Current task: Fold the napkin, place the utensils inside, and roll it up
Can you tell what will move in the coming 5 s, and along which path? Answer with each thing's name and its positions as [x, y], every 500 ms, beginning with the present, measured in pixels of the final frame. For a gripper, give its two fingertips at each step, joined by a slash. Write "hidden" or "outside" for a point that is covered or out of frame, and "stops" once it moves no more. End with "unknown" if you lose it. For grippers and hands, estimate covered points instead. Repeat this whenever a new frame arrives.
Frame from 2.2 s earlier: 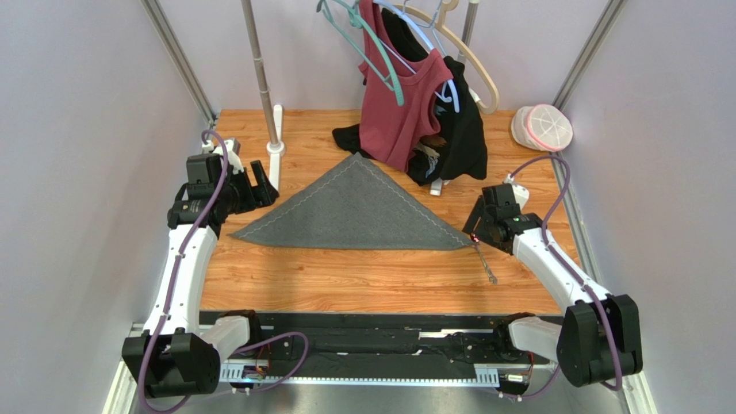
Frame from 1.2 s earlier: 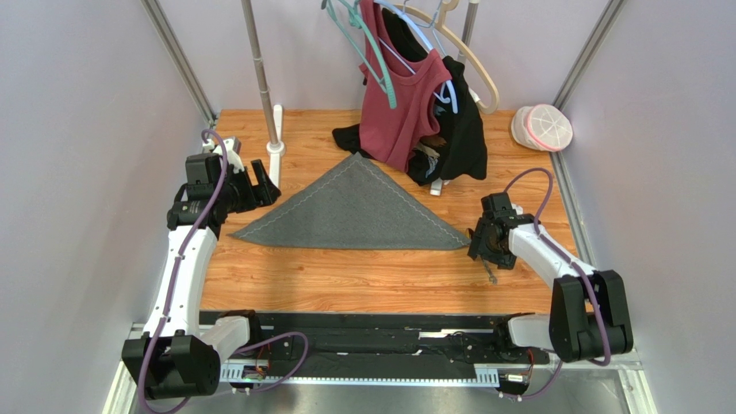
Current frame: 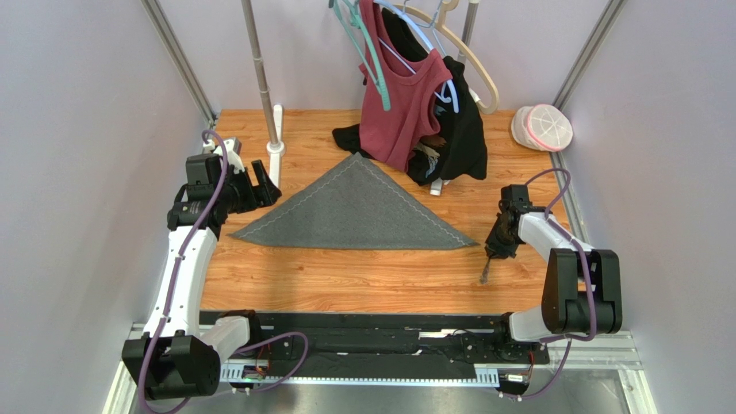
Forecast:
small metal spoon: [491, 256] [490, 248] [452, 234] [390, 225] [369, 228] [365, 233] stops
robot's right gripper: [490, 255]/[492, 256] [494, 254]/[494, 254] [460, 227]/[460, 227] [382, 223]/[382, 223] [370, 231]/[370, 231] [366, 232]/[366, 232] [364, 233]/[364, 233] [362, 235]/[362, 234] [358, 227]/[361, 219] [423, 219]/[443, 215] [462, 232]/[479, 244]

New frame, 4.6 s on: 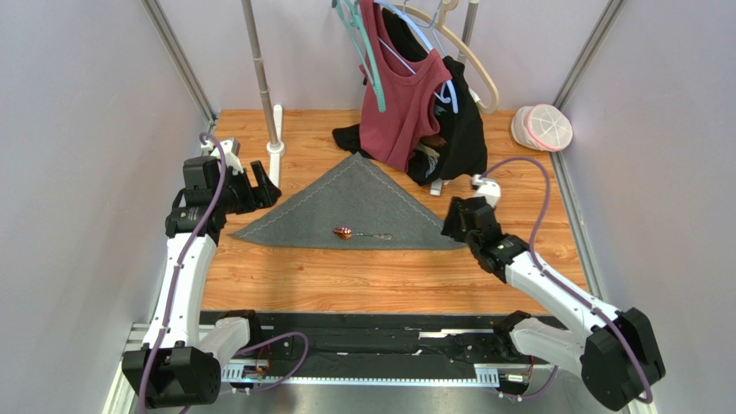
gray cloth napkin: [354, 214] [354, 214] [354, 214] [354, 214] [355, 214] [356, 214] [360, 215] [369, 216] [364, 217] [358, 217] [354, 217]
small metal spoon: [361, 235] [361, 235] [361, 235] [361, 235] [362, 235] [364, 235] [371, 236] [384, 238] stops
robot's right gripper: [445, 222]/[465, 225] [463, 238]/[478, 250] [469, 242]/[482, 254] [472, 243]/[482, 253] [473, 238]/[481, 245] [476, 237]/[477, 238] [483, 232]/[483, 232] [494, 220]/[494, 220] [429, 207]/[429, 207] [379, 205]/[379, 205] [356, 210]/[356, 210]

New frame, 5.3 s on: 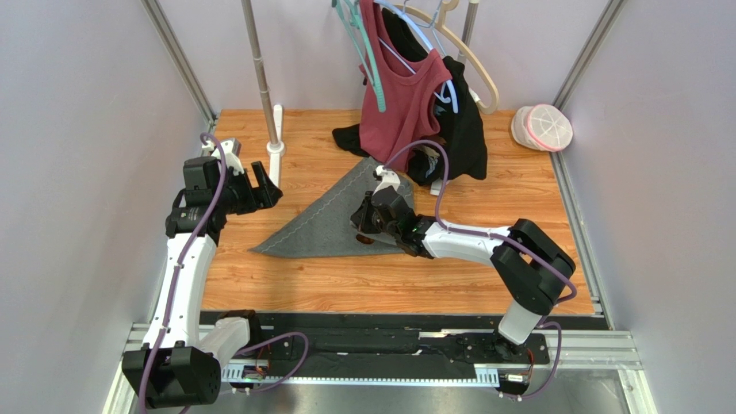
robot's left gripper: [255, 198]/[281, 193] [255, 198]/[281, 193] [255, 198]/[281, 193] [255, 225]/[276, 212] [252, 253]/[262, 235] [254, 263]/[262, 247] [256, 254]/[260, 246] [256, 251]/[256, 251] [240, 227]/[240, 227] [303, 202]/[303, 202] [363, 210]/[363, 210]
robot's right gripper: [353, 217]/[353, 217] [347, 228]/[347, 228] [335, 234]/[354, 230] [369, 215]/[387, 213] [393, 208]/[409, 210] [391, 212]/[406, 214] [391, 213]/[406, 215] [391, 213]/[406, 215] [396, 219]/[411, 221] [400, 222]/[415, 224] [405, 221]/[421, 224]

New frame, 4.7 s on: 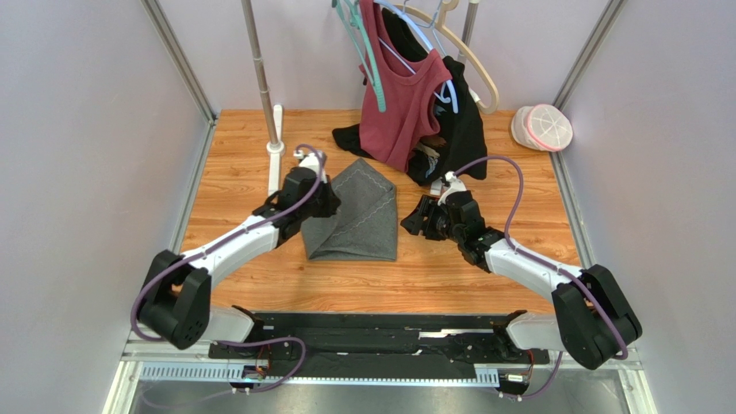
robot's left gripper: [340, 201]/[340, 201] [372, 215]/[372, 215] [377, 211]/[377, 211] [381, 219]/[381, 219] [384, 236]/[384, 236] [382, 235]/[399, 254] [346, 214]/[373, 226] [303, 244]/[329, 239] [311, 243]/[334, 235] [318, 239]/[337, 232] [310, 241]/[332, 232]
robot's right gripper: [402, 222]/[418, 225] [407, 224]/[423, 227] [407, 226]/[423, 229] [407, 228]/[423, 231] [406, 232]/[422, 235] [408, 232]/[424, 236] [402, 239]/[418, 242] [390, 245]/[404, 249] [389, 246]/[399, 249] [395, 244]/[410, 245] [367, 261]/[380, 243]

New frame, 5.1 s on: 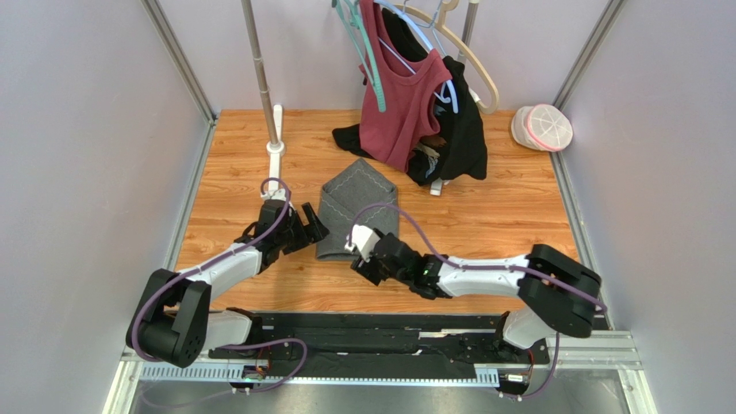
robot's left gripper: [305, 241]/[327, 231] [295, 240]/[318, 229] [294, 239]/[316, 228] [294, 240]/[317, 230] [292, 241]/[317, 233] [305, 236]/[329, 238] [328, 234]/[348, 246] [347, 240]/[365, 256] [351, 247]/[367, 261] [352, 252]/[365, 261] [355, 253]/[360, 257]
robot's right gripper: [363, 267]/[374, 248] [355, 265]/[362, 247] [353, 257]/[356, 248] [354, 257]/[354, 257] [353, 266]/[353, 266] [354, 259]/[354, 259] [358, 258]/[358, 258] [364, 257]/[364, 257] stops

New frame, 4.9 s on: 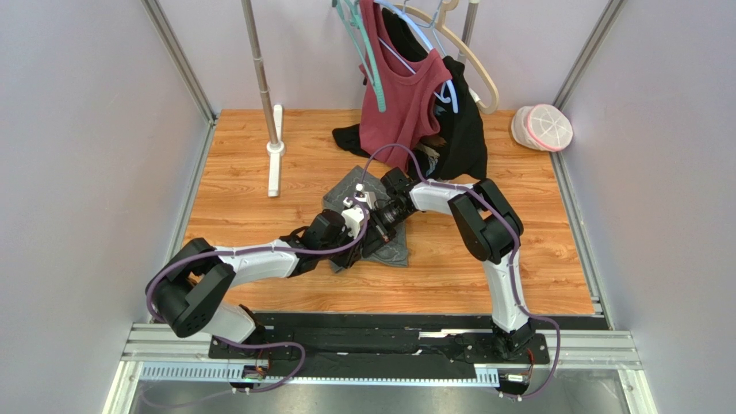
robot's left gripper: [355, 253]/[361, 257] [361, 254]/[361, 254] [362, 259]/[362, 259] [358, 262]/[358, 262] [358, 262]/[358, 262] [359, 262]/[359, 262] [353, 256]/[363, 260] [336, 244]/[353, 251] [331, 242]/[347, 251] [350, 253]/[364, 266] [351, 256]/[365, 271]
robot's right gripper: [365, 254]/[365, 254] [367, 249]/[370, 248] [390, 242]/[399, 237] [378, 264]/[388, 248] [376, 273]/[384, 256] [378, 265]/[382, 257] [376, 267]/[377, 267] [378, 275]/[378, 275] [378, 273]/[378, 273] [382, 268]/[382, 268] [384, 264]/[384, 264]

